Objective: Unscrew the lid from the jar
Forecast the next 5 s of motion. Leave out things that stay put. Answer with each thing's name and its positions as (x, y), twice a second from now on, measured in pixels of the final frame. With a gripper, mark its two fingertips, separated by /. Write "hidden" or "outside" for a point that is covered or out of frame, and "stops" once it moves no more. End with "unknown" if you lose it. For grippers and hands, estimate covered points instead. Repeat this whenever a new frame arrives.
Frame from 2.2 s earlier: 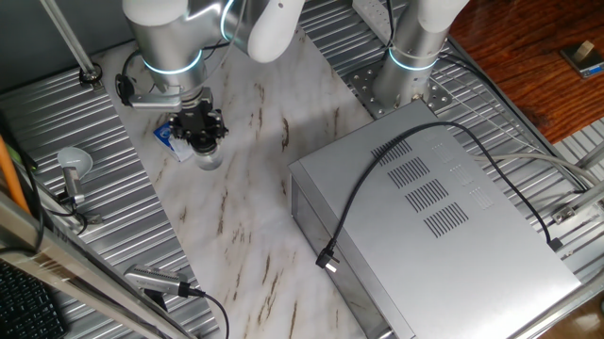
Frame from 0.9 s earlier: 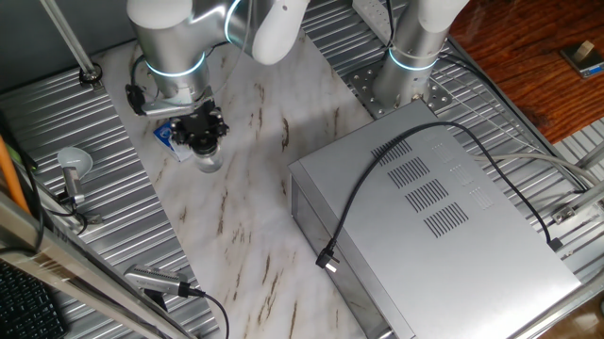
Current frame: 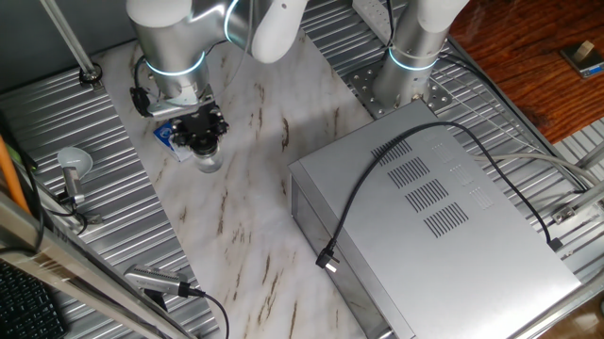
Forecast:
gripper: (215, 140)/(191, 148) (218, 140)/(187, 147) (218, 144)/(186, 142) (216, 149)/(188, 137) (211, 152)/(192, 133) stops

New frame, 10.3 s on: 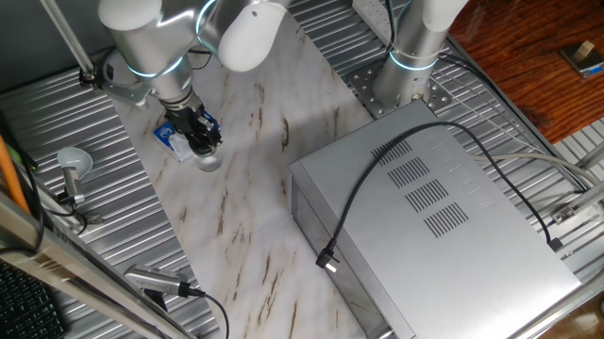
gripper: (212, 147)/(190, 138) (212, 146)/(190, 139) (213, 145)/(190, 140) (214, 144)/(189, 141) (214, 142)/(189, 143) (214, 140)/(189, 145) (213, 138)/(189, 147) (212, 136)/(190, 149) (212, 137)/(190, 149) (213, 137)/(190, 149) (217, 133)/(183, 150)

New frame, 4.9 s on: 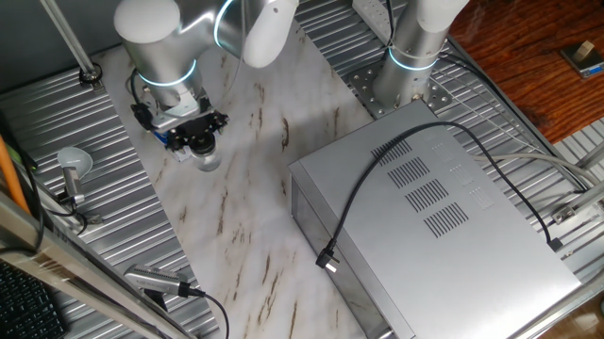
gripper: (215, 134)/(186, 150) (217, 132)/(179, 147) (215, 139)/(175, 141) (209, 144)/(179, 136) (206, 148)/(182, 133) (204, 151)/(184, 133) (203, 152)/(185, 133) stops

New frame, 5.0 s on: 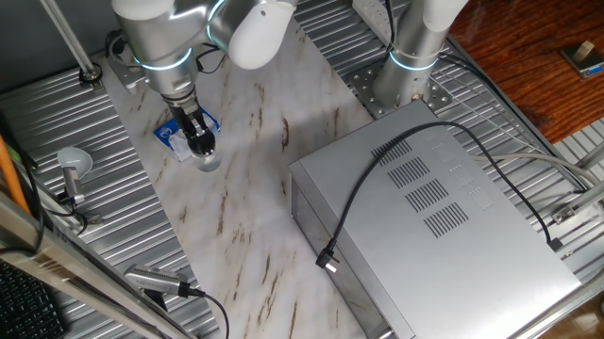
gripper: (205, 154)/(189, 132) (204, 152)/(191, 135) (205, 151)/(190, 136) (206, 150)/(189, 136) (207, 149)/(188, 137) (208, 149)/(188, 138) (209, 148)/(187, 139) (210, 147)/(187, 141) (210, 146)/(186, 142) stops

